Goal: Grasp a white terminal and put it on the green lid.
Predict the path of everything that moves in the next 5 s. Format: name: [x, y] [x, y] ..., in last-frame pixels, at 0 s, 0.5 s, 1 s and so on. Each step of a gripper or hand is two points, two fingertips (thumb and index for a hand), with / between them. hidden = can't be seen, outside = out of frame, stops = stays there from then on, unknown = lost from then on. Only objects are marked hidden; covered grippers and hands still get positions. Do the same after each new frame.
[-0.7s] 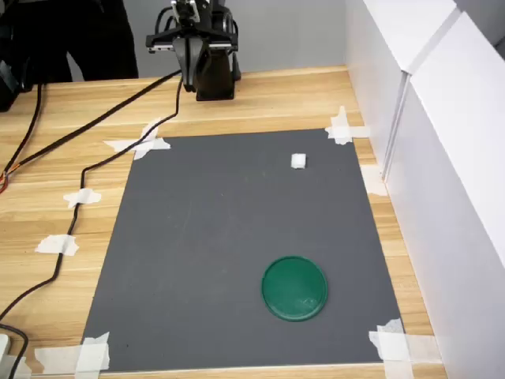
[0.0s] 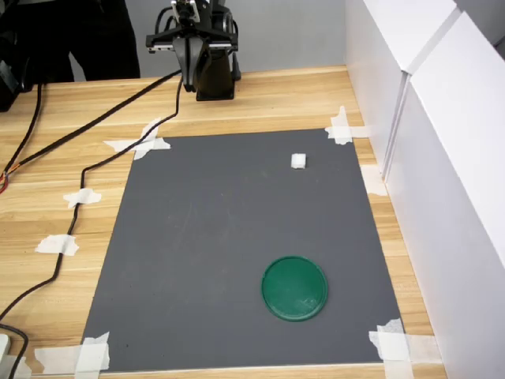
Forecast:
human hand: outside outside outside outside outside outside outside outside [27, 90]/[18, 73] [36, 105]/[27, 83] [39, 110]/[30, 87]
gripper: [192, 90]/[192, 90] [192, 93]/[192, 93] [193, 95]/[193, 95] [188, 77]/[188, 77] [212, 68]/[211, 69] [224, 82]/[185, 91] [220, 99]/[175, 99] [275, 110]/[229, 119] [314, 139]/[272, 149] [315, 153]/[278, 161] [314, 159]/[277, 165]

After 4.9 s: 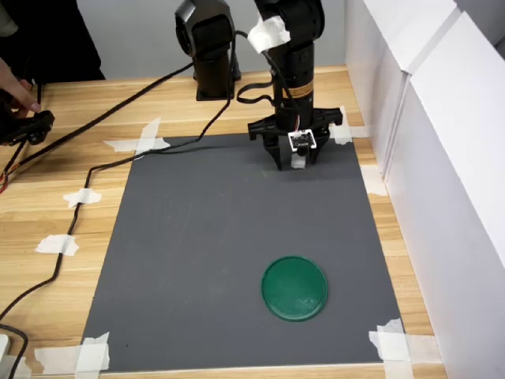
white terminal block: [298, 161] [299, 164] [300, 166] [295, 184] [283, 248] [293, 278] [295, 281] [296, 280] stops
gripper: [315, 158]/[278, 165] [309, 160]/[280, 165] [303, 161]/[286, 164] [305, 176]/[285, 180] [299, 260]/[276, 264] [304, 271]/[283, 277] [302, 278]/[281, 284] [307, 272]/[286, 281] [314, 266]/[279, 281] [306, 224]/[266, 239] [217, 146]/[205, 148]

